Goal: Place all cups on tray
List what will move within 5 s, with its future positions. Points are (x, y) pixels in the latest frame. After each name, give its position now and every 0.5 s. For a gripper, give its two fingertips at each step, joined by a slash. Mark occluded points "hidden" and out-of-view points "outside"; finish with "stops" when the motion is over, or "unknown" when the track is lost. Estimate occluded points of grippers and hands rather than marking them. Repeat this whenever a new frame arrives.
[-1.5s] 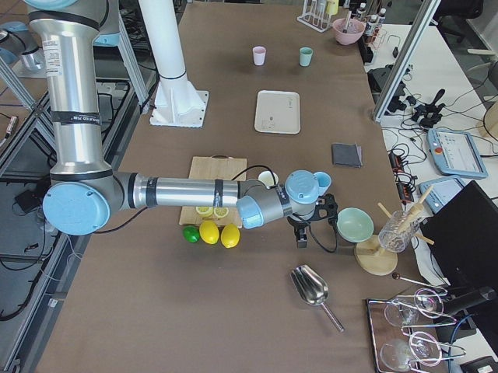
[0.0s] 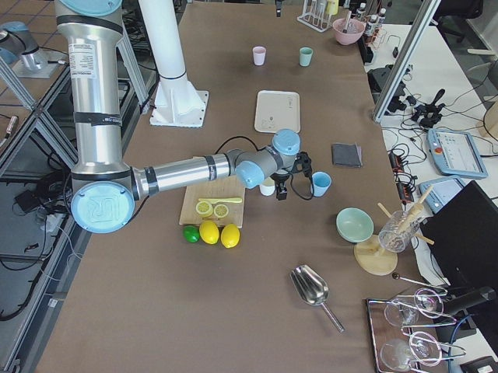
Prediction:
pink cup: (259, 55) (259, 55) (259, 55) (259, 55) (259, 55) (259, 56) (263, 61) (272, 71) (274, 80) (271, 90) (269, 94)
cream cup: (268, 183) (268, 183) (270, 173) (277, 145) (274, 123) (269, 117) (268, 117) hidden hidden (268, 120) (268, 120)
robot's left gripper: (276, 7)/(277, 13) (275, 12)/(275, 18) (270, 22)/(270, 27) (261, 33)/(260, 39) (257, 41)/(256, 47) (257, 48)/(256, 50) (261, 52)/(261, 52) (272, 60)/(272, 60) (272, 76)/(272, 76) (268, 86)/(268, 87) (267, 87)/(267, 89)
robot's right gripper: (274, 176)/(279, 196) (268, 180)/(272, 196) (272, 181)/(273, 182) (281, 147)/(281, 148) (276, 128)/(276, 128) (270, 120)/(270, 121) (270, 119)/(270, 124) (283, 116)/(284, 132) (305, 152)/(308, 171) (314, 173)/(317, 192) (321, 178)/(323, 195)

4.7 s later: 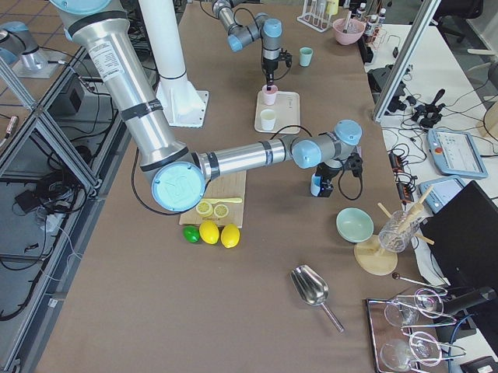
green cup: (306, 56) (306, 56) (306, 56) (306, 56) (306, 56) hidden hidden hidden hidden (298, 85) (295, 88)
blue cup: (321, 183) (320, 181) (319, 178) (318, 168) (312, 139) (303, 132) (295, 124) (287, 117) hidden hidden hidden
robot's left gripper: (267, 87)/(267, 88) (267, 84)/(268, 90) (271, 76)/(272, 86) (295, 47)/(294, 57) (311, 34)/(310, 44) (312, 34)/(311, 43) (307, 40)/(305, 48) (303, 46)/(302, 50) (303, 50)/(303, 50) (299, 71)/(299, 71) (287, 85)/(287, 85)
robot's right gripper: (317, 176)/(320, 195) (321, 179)/(323, 196) (317, 182)/(318, 195) (320, 174)/(320, 175) (309, 140)/(309, 140) (292, 121)/(292, 121) (286, 119)/(286, 119) (293, 107)/(292, 117) (305, 111)/(304, 128) (310, 133)/(310, 150) (308, 141)/(308, 159)

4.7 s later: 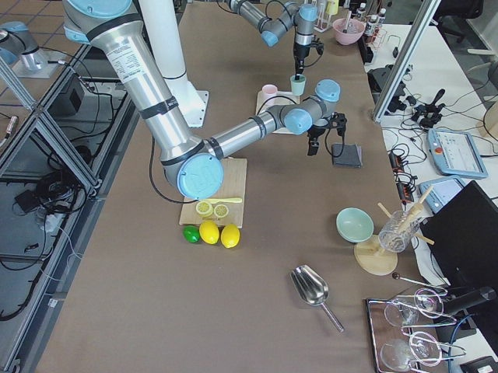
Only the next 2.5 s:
green cup: (298, 85) (293, 90) (288, 96) stops
robot's left gripper: (295, 77)/(295, 78) (285, 87)/(285, 87) (289, 73)/(290, 78) (296, 35)/(295, 43) (297, 6)/(294, 15) outside/(288, 7)
robot's right gripper: (309, 137)/(310, 154) (307, 142)/(308, 159) (311, 147)/(312, 165) (314, 169)/(318, 188) (311, 194)/(316, 215) (304, 213)/(309, 236)

